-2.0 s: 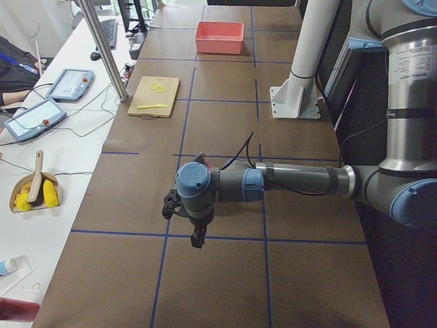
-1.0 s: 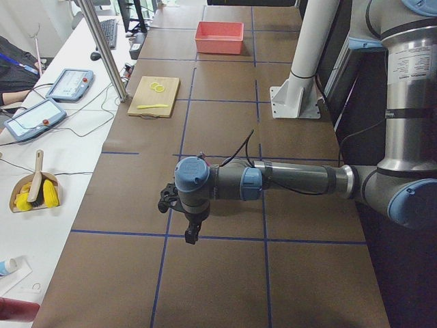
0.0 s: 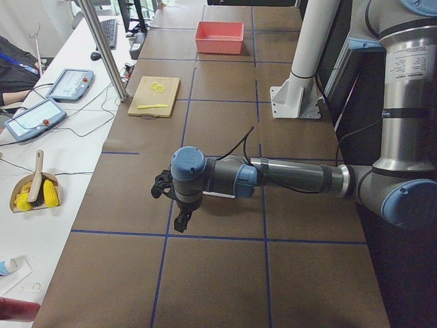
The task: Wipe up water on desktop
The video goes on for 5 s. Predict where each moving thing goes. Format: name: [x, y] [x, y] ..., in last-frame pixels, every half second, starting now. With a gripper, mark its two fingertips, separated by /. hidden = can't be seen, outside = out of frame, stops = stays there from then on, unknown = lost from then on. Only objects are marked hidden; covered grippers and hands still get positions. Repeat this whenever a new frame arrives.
grey and pink cloth: hidden hidden hidden [196, 178] [196, 179] [195, 179] [195, 173] [194, 152] [197, 133] [205, 114] [214, 95]
robot's left gripper: [186, 216]/[197, 194] [191, 191]/[196, 171] [197, 182]/[199, 164] [200, 180]/[203, 161] [200, 177]/[202, 165] [201, 171]/[201, 171] [202, 167]/[203, 166] [199, 145]/[199, 144] [195, 114]/[194, 114] [207, 89]/[206, 88] [219, 75]/[219, 75]
robot's right gripper: [219, 7]/[217, 2] [218, 8]/[216, 3] [218, 8]/[216, 3] [219, 8]/[216, 4] [219, 9]/[216, 4] [219, 9]/[216, 4] [218, 8]/[216, 3] [215, 12]/[210, 7] [212, 21]/[203, 17] [209, 32]/[198, 29] [213, 45]/[200, 44]

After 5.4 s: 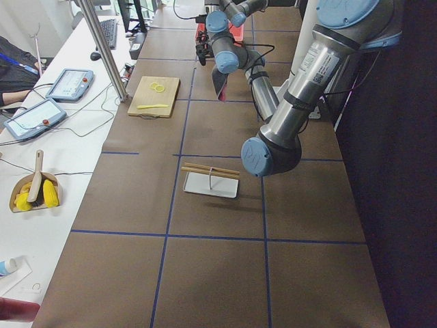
grey and pink cloth: [220, 81] [220, 79] [222, 76] [224, 73] [224, 72] [223, 72] [219, 73] [215, 74] [213, 73] [213, 67] [214, 62]
robot's left gripper: [224, 70]/[224, 69] [224, 68]/[224, 67] [226, 63]/[226, 63] [228, 61]/[228, 60] [228, 60]/[228, 59] [228, 60]/[228, 59] [229, 65]/[226, 54] [222, 83]/[221, 66] [203, 111]/[207, 96] [188, 162]/[197, 146] [196, 221]/[204, 198]
robot's right gripper: [218, 53]/[204, 52] [227, 61]/[213, 60] [232, 66]/[216, 64] [230, 67]/[218, 66] [225, 67]/[224, 67] [225, 67]/[224, 67] [222, 65]/[222, 65] [216, 62]/[216, 62] [212, 56]/[211, 56] [212, 50]/[212, 50] [218, 49]/[218, 48]

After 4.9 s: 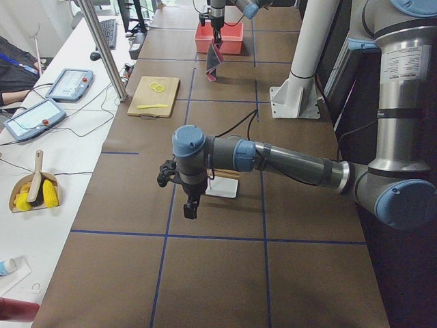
grey and pink cloth: [214, 61] [215, 63] [217, 65] [218, 72] [220, 81] [222, 90] [220, 89] [219, 87] [217, 89] [214, 96] [209, 63]
robot's left gripper: [194, 215]/[202, 193] [207, 240]/[214, 215] [208, 240]/[215, 215] [208, 239]/[215, 214] [208, 239]/[214, 214] [208, 238]/[214, 214] [208, 234]/[214, 210] [208, 231]/[214, 206] [209, 231]/[215, 207] [210, 233]/[216, 208] [212, 234]/[215, 209]
robot's right gripper: [217, 48]/[217, 48] [225, 54]/[225, 54] [229, 51]/[229, 51] [228, 71]/[228, 70] [228, 95]/[228, 95] [229, 91]/[229, 91] [231, 67]/[231, 66] [227, 65]/[227, 64] [223, 88]/[223, 88] [221, 89]/[221, 89] [212, 51]/[212, 51]

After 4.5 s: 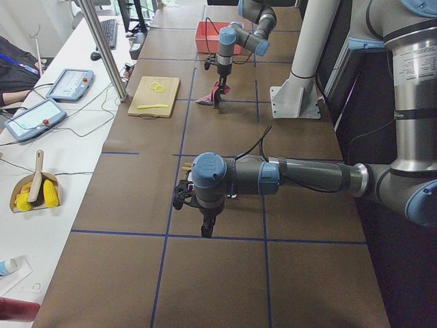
grey and pink cloth: [214, 96] [209, 62] [204, 30] [210, 21] [216, 13] [215, 25] [215, 37] stops
robot's left gripper: [210, 233]/[216, 208] [212, 234]/[215, 209] [212, 233]/[215, 208] [213, 233]/[215, 208] [212, 232]/[215, 207] [212, 231]/[215, 206] [210, 230]/[214, 205] [212, 228]/[215, 203] [223, 236]/[224, 211] stops
robot's right gripper: [221, 89]/[221, 88] [212, 50]/[212, 49] [209, 20]/[209, 20] [214, 4]/[214, 4] [219, 1]/[219, 1] [221, 1]/outside outside outside stops

